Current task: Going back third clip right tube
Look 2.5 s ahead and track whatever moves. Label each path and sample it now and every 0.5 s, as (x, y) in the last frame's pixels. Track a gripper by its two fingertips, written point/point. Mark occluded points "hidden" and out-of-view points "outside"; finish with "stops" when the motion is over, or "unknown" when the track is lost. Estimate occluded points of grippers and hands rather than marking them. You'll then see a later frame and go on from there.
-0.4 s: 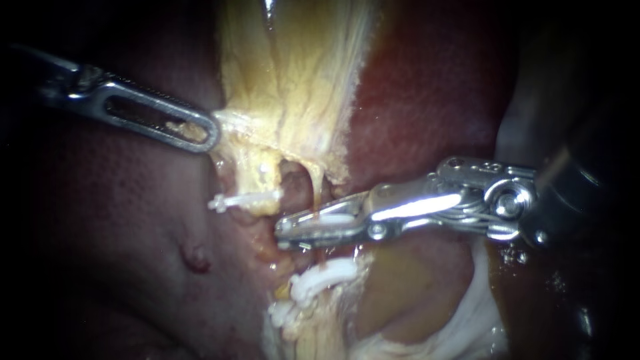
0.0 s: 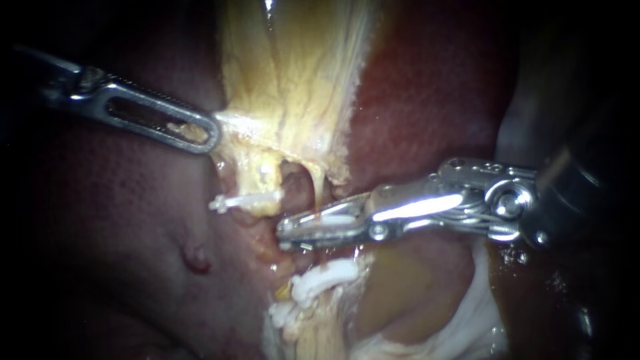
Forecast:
white surgical clip: (319, 225) (328, 210) (320, 202) (317, 200) (330, 199) (343, 198)
white surgical clip: (246, 201) (249, 198) (249, 199) (249, 199) (272, 208) (294, 216)
yellowish gallbladder: (291, 88) (293, 85) (293, 85) (293, 85) (302, 85) (311, 85)
left gripper: (217, 138)/(219, 134) (218, 138)/(220, 134) (218, 140)/(220, 136) (218, 141)/(220, 137) (246, 157)/(249, 152) (275, 172)/(277, 167)
right gripper: (279, 225)/(279, 244) (300, 204)/(291, 247) (318, 185)/(312, 241) (377, 171)/(376, 234) (393, 170)/(394, 235) (395, 172)/(398, 237)

